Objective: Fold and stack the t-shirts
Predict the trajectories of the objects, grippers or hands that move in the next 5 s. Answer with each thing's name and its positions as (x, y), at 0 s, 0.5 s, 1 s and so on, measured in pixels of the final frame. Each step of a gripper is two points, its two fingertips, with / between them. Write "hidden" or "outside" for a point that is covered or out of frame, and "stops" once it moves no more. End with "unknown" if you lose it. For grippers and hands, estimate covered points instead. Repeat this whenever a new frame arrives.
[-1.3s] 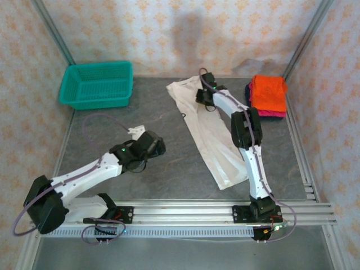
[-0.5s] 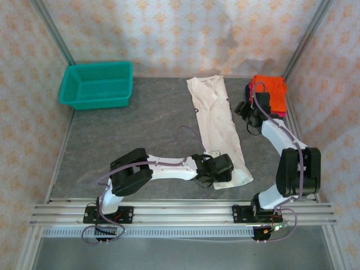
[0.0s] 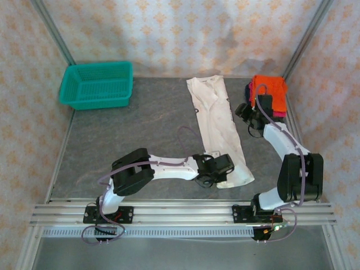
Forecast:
white t-shirt with blue flower print: (219, 133) (209, 132) (199, 131) (188, 129) (188, 131) (187, 132) (186, 134) (186, 133) (187, 127) (187, 119) (187, 115)
robot's left gripper: (220, 176)/(220, 176) (194, 169)/(194, 169) (186, 173)/(186, 173) (175, 171)/(175, 171) (173, 174)/(173, 174) (166, 179)/(177, 175) (166, 185)/(175, 182) (170, 184)/(170, 183) (171, 177)/(171, 177) (171, 144)/(172, 144) (172, 125)/(172, 125)
robot's right gripper: (240, 110)/(248, 117) (226, 120)/(233, 124) (217, 115)/(219, 116) (200, 111)/(205, 113) (213, 140)/(222, 142) (205, 173)/(214, 175) (197, 182)/(203, 184) (199, 182)/(199, 182) (204, 173)/(204, 173) (202, 141)/(202, 141) (200, 120)/(200, 120)

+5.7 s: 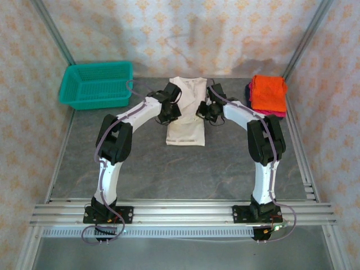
white t-shirt with blue flower print: (187, 112) (187, 112) (187, 112) (193, 110) (193, 110) (193, 110) (193, 110) (193, 114) (193, 130) (194, 134) (194, 128)
robot's left gripper: (173, 119)/(173, 119) (163, 122)/(180, 115) (150, 129)/(168, 121) (159, 136)/(173, 130) (172, 142)/(186, 137) (175, 141)/(188, 135) (177, 142)/(182, 139) (181, 140)/(181, 140) (176, 162)/(176, 162) (175, 152)/(175, 152) (176, 124)/(176, 124)
robot's right gripper: (198, 115)/(198, 115) (196, 110)/(204, 114) (182, 114)/(186, 116) (192, 112)/(203, 117) (208, 131)/(217, 136) (207, 137)/(214, 141) (210, 141)/(210, 141) (211, 139)/(211, 139) (212, 159)/(212, 159) (214, 147)/(214, 147) (212, 118)/(212, 118)

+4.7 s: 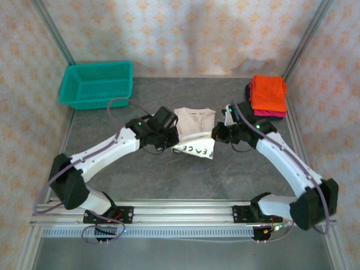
white t-shirt with blue flower print: (194, 132) (194, 125) (194, 119) (194, 114) (195, 123) (195, 135) (194, 138) (192, 132) (192, 126) (192, 123) (192, 120)
robot's left gripper: (175, 142)/(175, 141) (179, 120)/(179, 120) (179, 113)/(180, 113) (180, 107)/(180, 107) (178, 135)/(178, 135) (177, 160)/(177, 159) (173, 139)/(173, 139) (178, 122)/(178, 122) (177, 115)/(177, 115) (177, 111)/(177, 110) (171, 114)/(182, 109)
robot's right gripper: (213, 135)/(213, 135) (213, 115)/(213, 115) (212, 105)/(212, 105) (209, 97)/(209, 97) (214, 129)/(214, 129) (219, 161)/(219, 161) (215, 136)/(215, 136) (215, 118)/(215, 118) (211, 109)/(211, 109) (209, 105)/(209, 105) (209, 106)/(215, 108)

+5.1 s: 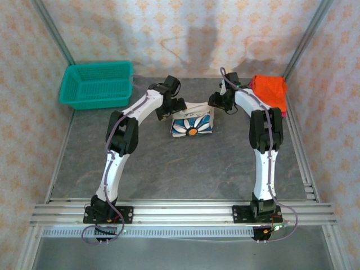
white t-shirt with blue flower print: (192, 119) (192, 123) (192, 123) (192, 123) (195, 121) (198, 118) stops
robot's left gripper: (166, 116)/(182, 110) (167, 107)/(185, 101) (171, 114)/(189, 108) (168, 118)/(186, 112) (168, 115)/(186, 109) (179, 110)/(192, 105) (191, 111)/(197, 109) stops
robot's right gripper: (210, 105)/(217, 107) (211, 97)/(220, 100) (202, 107)/(211, 109) (203, 106)/(203, 106) (211, 100)/(211, 100) (209, 105)/(211, 106) (213, 99)/(222, 102) (207, 125)/(212, 126) (211, 126)/(215, 128) (215, 109)/(226, 115) (207, 112)/(216, 116)

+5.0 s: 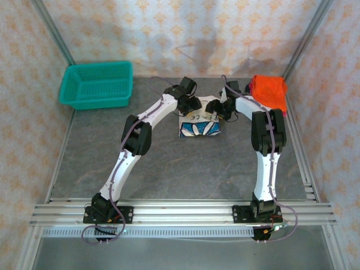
white t-shirt with blue flower print: (200, 117) (196, 117) (202, 118) (214, 118) (235, 98) (250, 88) (243, 96) (231, 106) (219, 117) (219, 123) (220, 125)
robot's left gripper: (190, 111)/(198, 108) (188, 111)/(197, 107) (173, 108)/(191, 102) (178, 125)/(196, 120) (164, 127)/(182, 122) (157, 134)/(176, 129) (157, 133)/(176, 128) (157, 133)/(176, 128) (157, 133)/(176, 128) (161, 134)/(179, 129) (192, 135)/(210, 131)
robot's right gripper: (207, 112)/(216, 116) (207, 117)/(207, 117) (211, 117)/(212, 117) (223, 116)/(224, 116) (239, 86)/(240, 85) (253, 76)/(254, 75) (269, 81)/(269, 81) (236, 88)/(237, 88) (219, 100)/(219, 100) (225, 117)/(233, 118) (250, 97)/(265, 102)

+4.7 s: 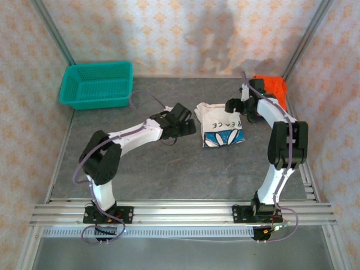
white t-shirt with blue flower print: (220, 125) (220, 125) (220, 125) (220, 125) (220, 125) (220, 125) (221, 123) (232, 115) (249, 102) (261, 98) (268, 102)
stack of folded orange, pink and navy shirts: (267, 97) (266, 104) (265, 111) (265, 117) (268, 119) stops
robot's left gripper: (172, 132)/(191, 128) (197, 140)/(216, 136) (198, 139)/(216, 135) (193, 140)/(210, 136) (199, 125)/(216, 119) (201, 129)/(214, 124) (210, 127)/(211, 126) (222, 119)/(223, 119) (238, 106)/(240, 106) (250, 97)/(251, 97) (257, 106)/(258, 105)
robot's right gripper: (228, 109)/(243, 111) (251, 97)/(266, 100) (250, 109)/(263, 111) (251, 122)/(266, 125) (231, 112)/(246, 115) (225, 124)/(234, 127) (227, 124)/(228, 125) (236, 113)/(237, 113) (255, 102)/(256, 102) (270, 92)/(272, 92) (279, 101)/(281, 102)

